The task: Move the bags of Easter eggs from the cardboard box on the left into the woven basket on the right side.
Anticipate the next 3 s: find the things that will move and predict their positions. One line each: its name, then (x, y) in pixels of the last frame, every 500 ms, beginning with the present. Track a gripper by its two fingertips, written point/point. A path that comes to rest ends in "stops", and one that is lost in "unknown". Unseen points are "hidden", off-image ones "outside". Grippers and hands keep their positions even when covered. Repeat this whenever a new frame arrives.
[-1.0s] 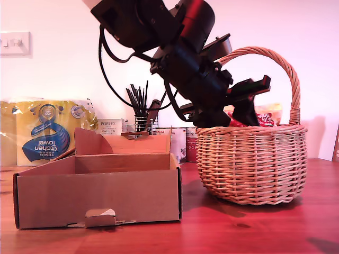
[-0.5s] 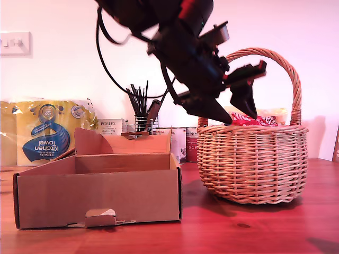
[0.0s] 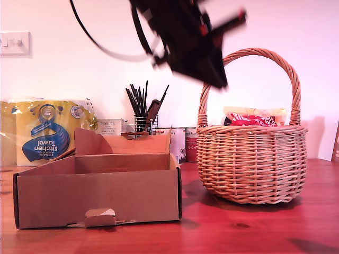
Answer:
left gripper: (220, 88)/(226, 87) outside outside outside outside outside (65, 4)/(69, 2)

